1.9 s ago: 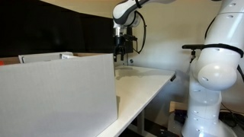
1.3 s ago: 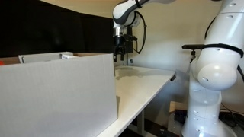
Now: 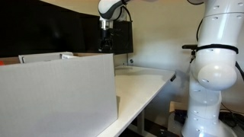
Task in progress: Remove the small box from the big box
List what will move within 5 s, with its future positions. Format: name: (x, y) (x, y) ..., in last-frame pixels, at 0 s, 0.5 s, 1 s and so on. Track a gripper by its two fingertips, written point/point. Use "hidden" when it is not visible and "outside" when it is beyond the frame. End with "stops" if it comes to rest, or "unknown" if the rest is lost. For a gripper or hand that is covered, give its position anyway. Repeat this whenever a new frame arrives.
gripper: (109, 53)/(102, 55) (107, 43)/(99, 45) (100, 39)/(90, 40) (85, 35)/(67, 35) (71, 33)/(48, 32) (57, 43)/(27, 44) (43, 53)/(9, 55) (42, 45)/(6, 47) (44, 38)/(8, 40) (45, 38)/(9, 40) (52, 37)/(20, 39)

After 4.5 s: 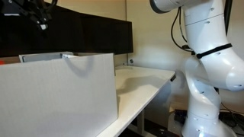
small white box: (72, 69) (72, 69) (72, 69) (72, 69) (74, 68) (73, 68) (70, 68) (66, 65) (63, 63) (63, 54) (63, 45)
gripper: (44, 38)/(9, 40) (51, 37)/(19, 39) (64, 34)/(33, 36) (76, 44)/(50, 45) (86, 59)/(62, 61) (90, 63)/(64, 64) (82, 74)/(57, 73) (75, 71)/(56, 69) (72, 67)/(52, 64) (72, 56)/(52, 53) (74, 43)/(57, 39)

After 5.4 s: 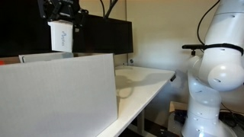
small white box: (63, 37) (61, 37) (54, 28) (57, 19) (70, 15) (82, 10) (104, 9) (113, 11) (118, 13) (126, 16) (134, 19)
gripper: (73, 39)/(57, 36) (72, 40)/(56, 37) (65, 32)/(47, 27) (66, 24)/(48, 19) (75, 16)/(59, 13) (90, 10)/(76, 7) (110, 9)/(98, 7) (119, 12)/(109, 11) (122, 16)/(114, 15) (132, 20)/(125, 19) (141, 22)/(135, 22)

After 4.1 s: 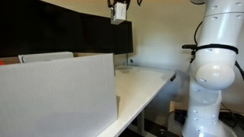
small white box: (119, 14) (127, 16) (135, 19) (142, 21) (146, 20) (147, 20) (149, 22) (152, 28) (154, 36) (153, 46) (150, 54)
gripper: (123, 17)/(115, 16) (134, 20)/(127, 20) (141, 22)/(135, 22) (146, 23)/(140, 24) (150, 23)/(144, 23) (150, 22)/(144, 22) (153, 24)/(147, 24) (156, 29)/(150, 30) (157, 38)/(151, 39) (157, 48)/(151, 48) (154, 56)/(148, 56)

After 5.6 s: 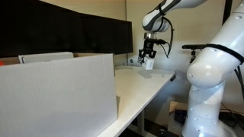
small white box: (146, 62) (145, 66) (143, 71) (142, 73) stops
gripper: (149, 63)/(143, 63) (147, 67)/(141, 66) (145, 71)/(139, 71) (145, 73)/(139, 73) (145, 73)/(139, 74) (145, 73)/(139, 74) (147, 72)/(139, 73) (147, 69)/(138, 70) (145, 65)/(136, 67) stops

